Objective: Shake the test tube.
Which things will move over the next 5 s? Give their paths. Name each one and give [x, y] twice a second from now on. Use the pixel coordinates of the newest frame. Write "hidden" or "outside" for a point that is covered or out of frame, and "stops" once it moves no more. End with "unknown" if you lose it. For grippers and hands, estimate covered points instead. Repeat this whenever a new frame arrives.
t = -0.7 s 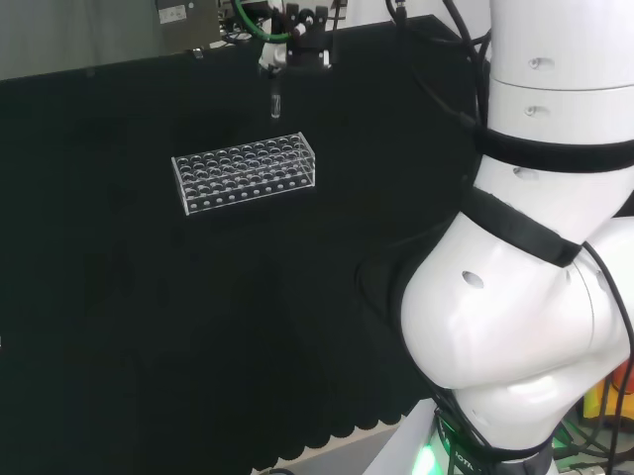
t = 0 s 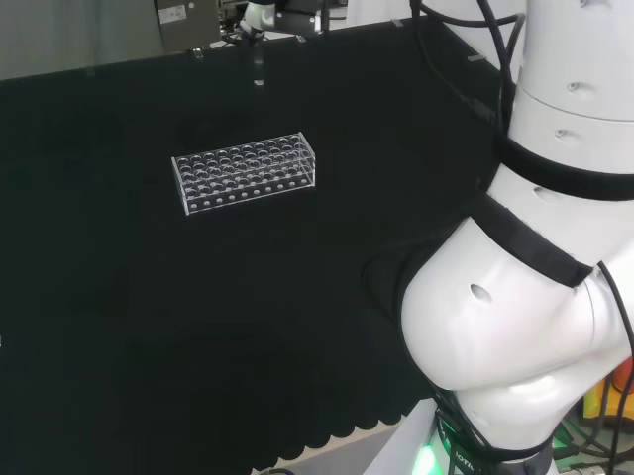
clear glass test tube: [258, 56] [215, 58] [240, 57] [310, 53] [288, 58] [266, 62] [245, 66] [253, 68] [322, 62] [349, 56] [284, 62]
robot's hand: [256, 30] [195, 27] [225, 25] [305, 23] [363, 17] [317, 25] [241, 36] [244, 38] [322, 35] [349, 29] [283, 33]

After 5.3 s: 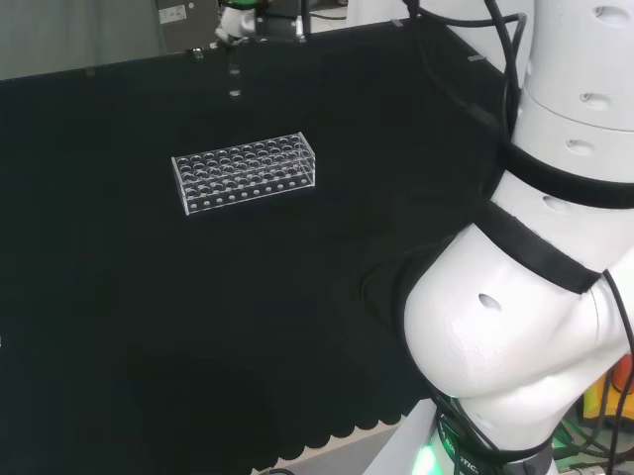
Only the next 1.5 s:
clear glass test tube: [233, 68] [226, 68] [304, 64] [352, 58]
robot's hand: [232, 38] [222, 37] [293, 39] [364, 29]

